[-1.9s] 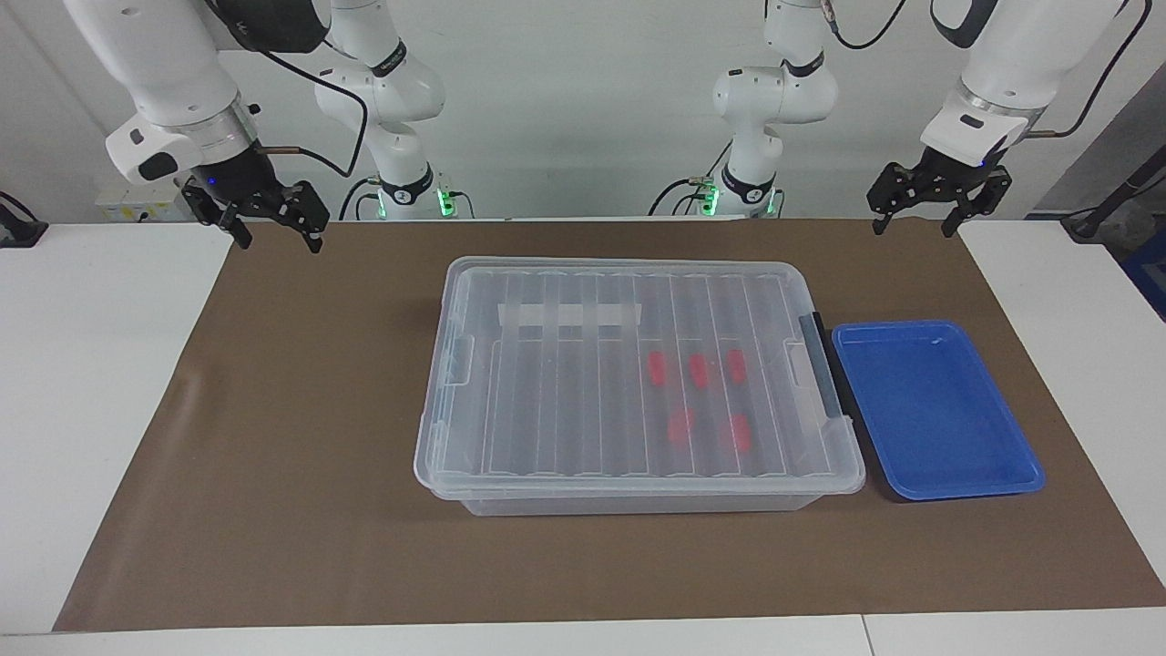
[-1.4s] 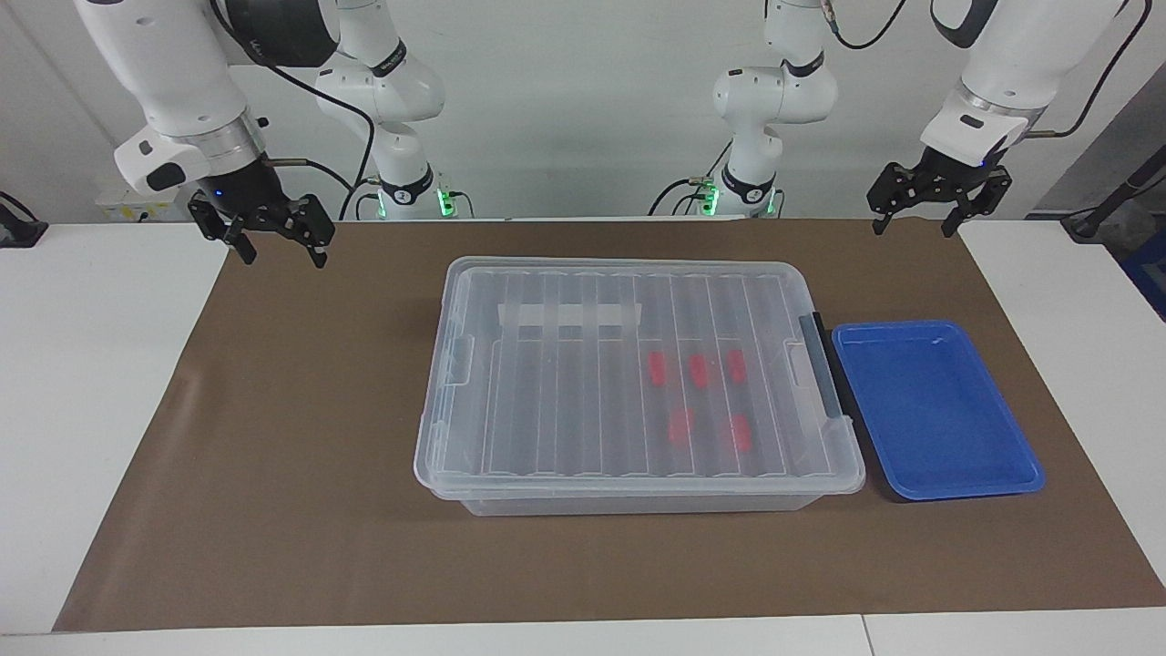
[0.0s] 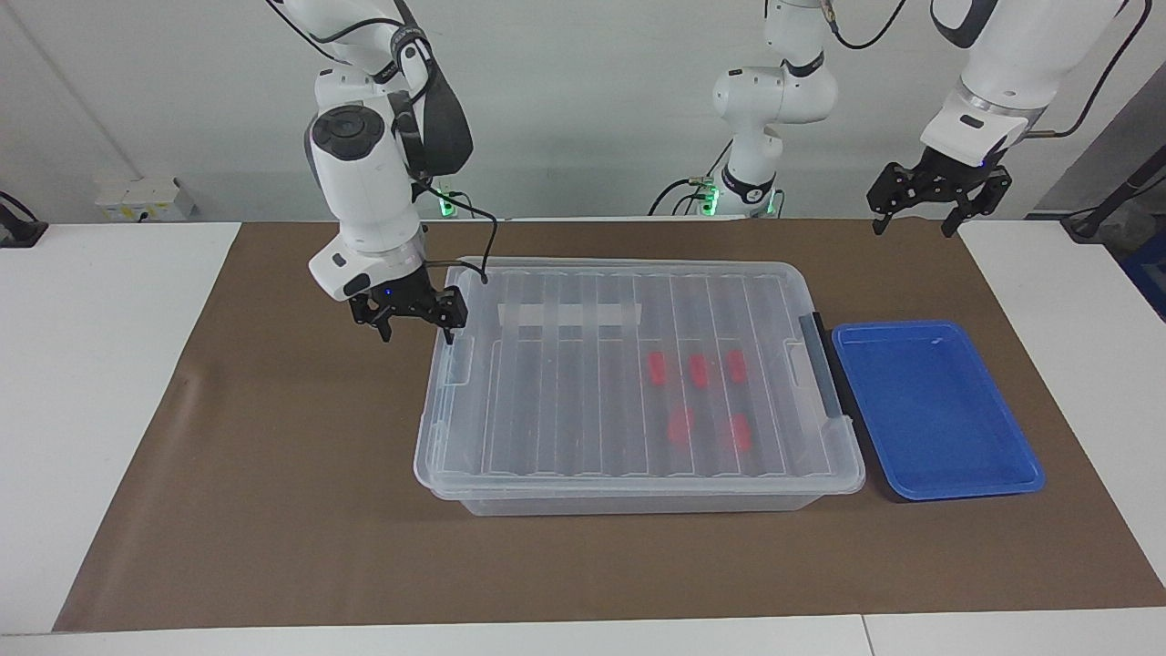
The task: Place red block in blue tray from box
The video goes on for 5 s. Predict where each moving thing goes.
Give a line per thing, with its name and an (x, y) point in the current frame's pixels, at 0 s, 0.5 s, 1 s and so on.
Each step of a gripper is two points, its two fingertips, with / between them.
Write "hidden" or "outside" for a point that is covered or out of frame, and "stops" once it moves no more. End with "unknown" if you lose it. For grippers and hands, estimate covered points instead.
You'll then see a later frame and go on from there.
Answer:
clear plastic box lid: (634, 370) (634, 370) (628, 370) (602, 370) (558, 370) (505, 368) (482, 367) (468, 366) stops
robot's left gripper: (883, 229)/(947, 231) (883, 229)/(947, 231) (883, 229)/(947, 231) (883, 229)/(947, 231) (883, 229)/(947, 230) (883, 229)/(947, 230) (847, 250)/(903, 239) (774, 317)/(828, 305) (741, 379)/(794, 368) (723, 411)/(776, 404) (718, 428)/(768, 422)
robot's right gripper: (390, 337)/(448, 339) (400, 348)/(457, 350) (390, 351)/(447, 352) (359, 358)/(417, 357) (314, 365)/(374, 358) (267, 368)/(328, 355) (230, 365)/(292, 347) (231, 358)/(293, 340) (247, 310)/(311, 305) (264, 284)/(328, 288) (262, 252)/(328, 259)

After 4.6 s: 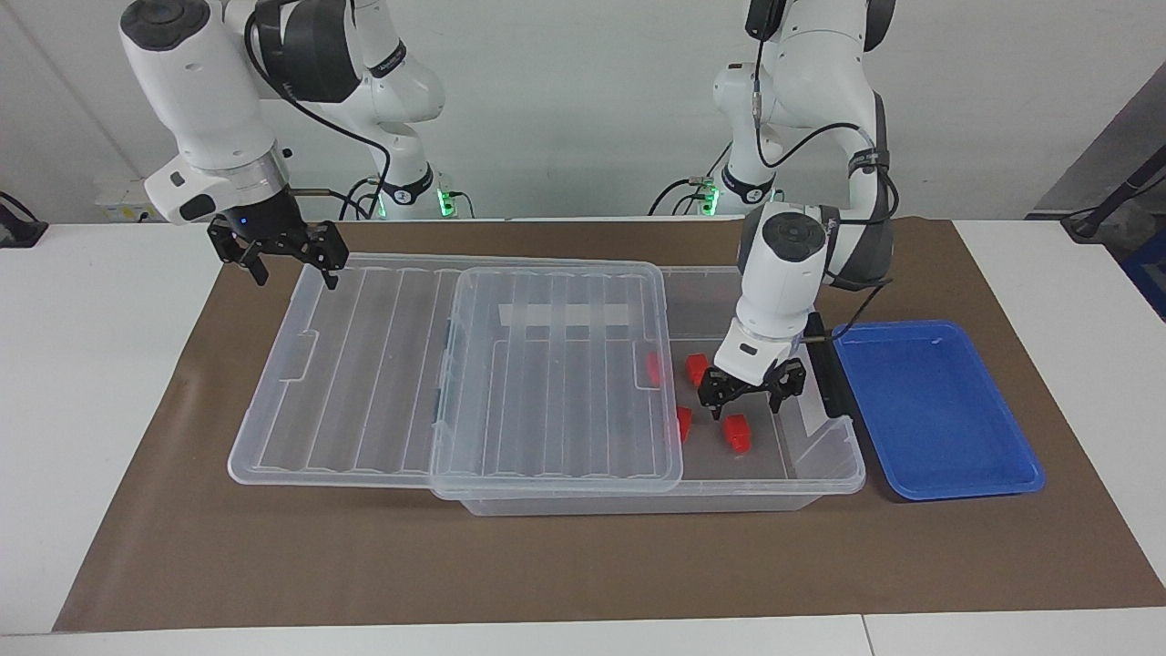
red block: (736, 434) (736, 434) (736, 434) (736, 434) (736, 434) (746, 410) (809, 356) (885, 328) (946, 357) (941, 382) (931, 396)
robot's left gripper: (721, 414)/(774, 408) (718, 428)/(768, 422) (714, 434)/(764, 429) (713, 437)/(760, 432) (726, 439)/(745, 437) (734, 416)/(753, 413) (763, 347)/(783, 343) (883, 319)/(905, 319) (928, 362)/(950, 362) (929, 381)/(948, 381) (919, 402)/(938, 403)
robot's right gripper: (265, 281)/(330, 285) (263, 250)/(329, 256) (267, 243)/(333, 249) (271, 241)/(336, 247) (271, 239)/(337, 244) (270, 239)/(336, 245) (273, 245)/(331, 250) (267, 280)/(270, 280) (247, 321)/(248, 321) (236, 369)/(236, 370) (252, 375)/(253, 375)

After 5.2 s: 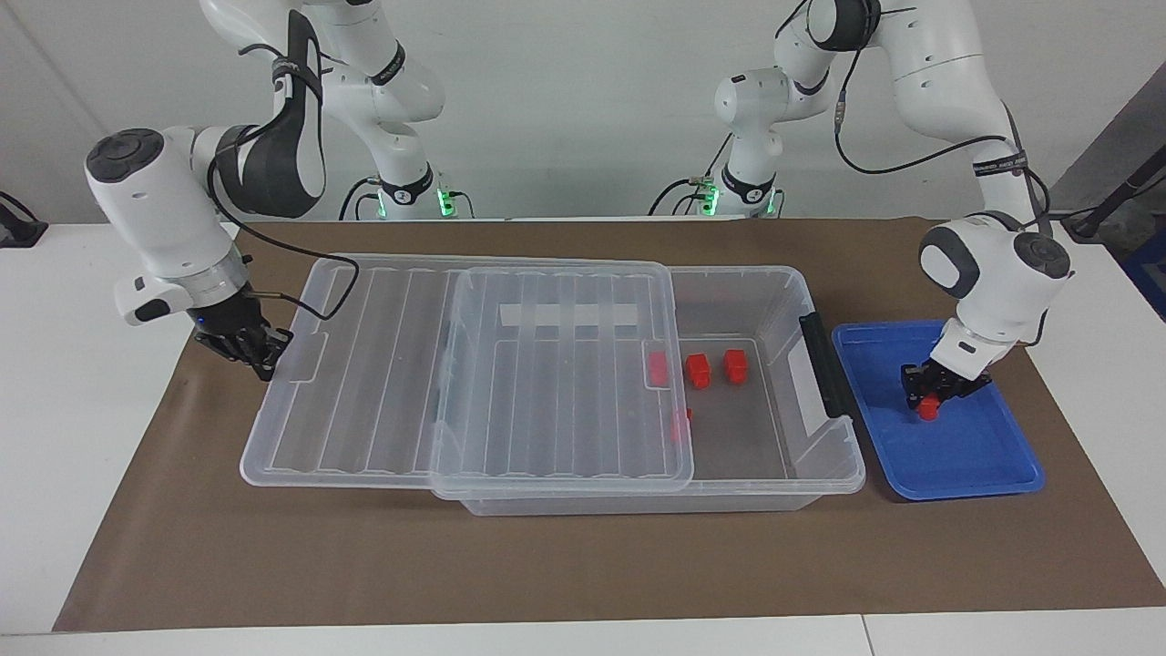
clear plastic box lid: (479, 366) (521, 368) (582, 368) (625, 370) stops
robot's left gripper: (917, 405)/(936, 405) (910, 409)/(927, 408) (906, 409)/(931, 409) (908, 406)/(935, 406) (933, 369)/(963, 371) (914, 301)/(970, 305) (885, 214)/(945, 223) (868, 229)/(930, 240) (866, 241)/(932, 250) (879, 237)/(945, 245) (879, 237)/(945, 245)
robot's right gripper: (267, 375)/(267, 375) (311, 374)/(312, 374) (375, 367)/(375, 367) (420, 358)/(420, 358) (427, 356)/(427, 355) (412, 338)/(412, 338) (352, 315)/(362, 315) (282, 270)/(340, 274) (258, 240)/(323, 247) (268, 236)/(332, 244) (270, 229)/(335, 235)

